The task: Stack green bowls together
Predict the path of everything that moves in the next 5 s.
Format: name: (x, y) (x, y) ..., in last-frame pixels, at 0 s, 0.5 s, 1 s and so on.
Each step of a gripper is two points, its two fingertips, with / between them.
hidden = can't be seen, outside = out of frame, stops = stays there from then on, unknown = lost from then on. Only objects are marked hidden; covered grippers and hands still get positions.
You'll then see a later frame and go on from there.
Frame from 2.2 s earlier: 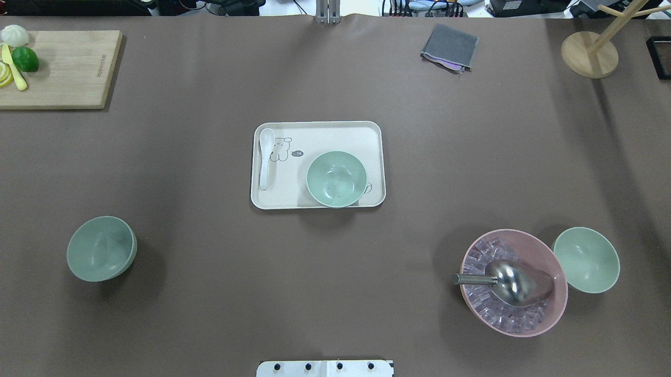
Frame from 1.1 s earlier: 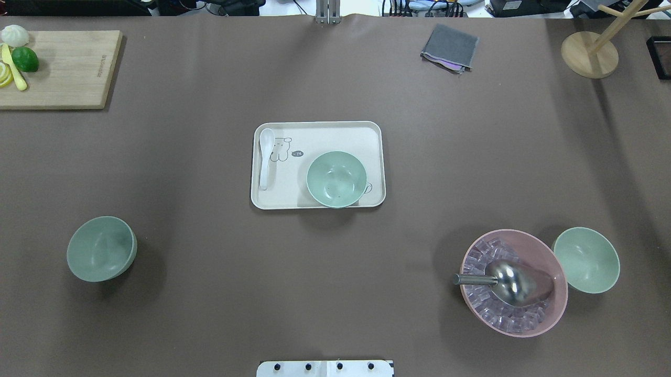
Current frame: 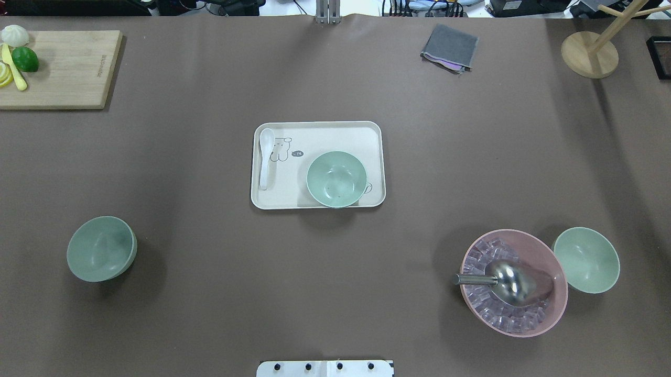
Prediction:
green bowl: (102, 248) (102, 248) (102, 248) (102, 248) (102, 248) (102, 248) (102, 248) (102, 248) (102, 248) (100, 236) (105, 212)
robot's left gripper: outside outside outside outside outside (10, 137)/(44, 143) (38, 186)/(71, 192) (43, 218)/(75, 224) (61, 230)/(90, 235) (83, 237)/(86, 238) (79, 212)/(80, 212)

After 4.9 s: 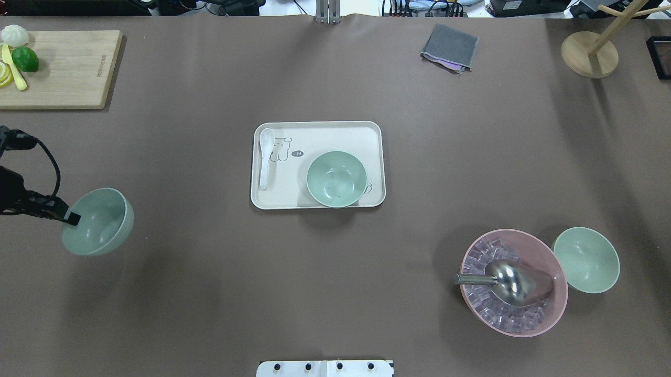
green bowl: (97, 222) (147, 157) (175, 135) (179, 134) (179, 134) (179, 134) (182, 132) (186, 129) (235, 140) (305, 158) (335, 165)
green bowl: (586, 260) (586, 260) (586, 260) (586, 260) (586, 260) (586, 260) (594, 249) (605, 237) (614, 208) (618, 176) (614, 170)
robot's left gripper: (78, 219)/(79, 220) (124, 160)/(126, 160) (149, 145)/(150, 144) (152, 144)/(153, 143) (152, 144)/(154, 144) (152, 144)/(154, 144) (151, 144)/(153, 144) (153, 143)/(154, 143) (205, 145)/(207, 144) (277, 167)/(279, 166) (307, 173)/(309, 173)
robot's right gripper: outside outside (652, 185)/outside (611, 213)/(650, 214) (594, 233)/(631, 232) (585, 249)/(620, 246) (592, 259)/(598, 258) (616, 246)/(618, 246) (642, 208)/(644, 208) (639, 180)/(641, 180) (635, 174)/(637, 175)

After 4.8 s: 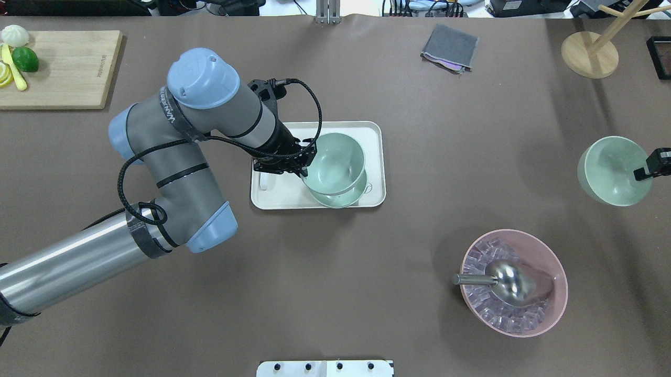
green bowl: (614, 171) (612, 168) (612, 168) (611, 168) (598, 149) (545, 112) (428, 123) (364, 144) (347, 159) (341, 170) (339, 174)
robot's left gripper: (301, 172)/(303, 171) (309, 174)/(311, 173) (309, 178)/(311, 177) (307, 179)/(314, 177) (286, 169)/(322, 158) (236, 141)/(273, 127) (212, 132)/(248, 117) (206, 135)/(242, 120) stops
robot's right gripper: (636, 176)/(638, 176) (634, 173)/(636, 173) (633, 172)/(635, 172) (633, 172)/(635, 172) (621, 159)/(623, 159) (564, 124)/(566, 125) (441, 141)/(443, 142) (387, 155)/(389, 156) (370, 174)/(372, 174) (364, 183)/(367, 183) (349, 165)/(378, 171)

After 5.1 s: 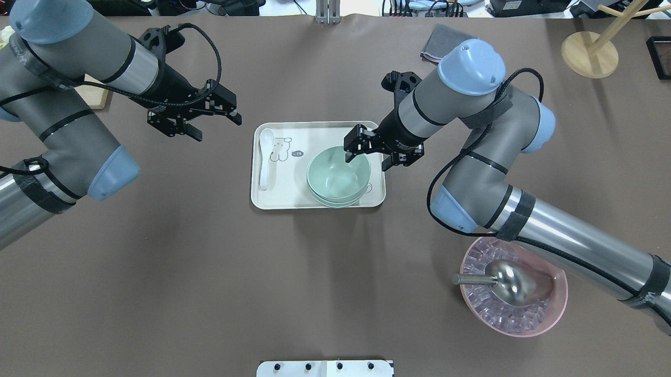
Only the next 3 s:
robot's left gripper: (202, 135)/(238, 121) (155, 122)/(191, 112) (26, 88)/(65, 93) outside outside outside outside
robot's right gripper: (348, 160)/(380, 168) (390, 107)/(426, 123) (510, 74)/(548, 83) (630, 95)/outside outside outside outside

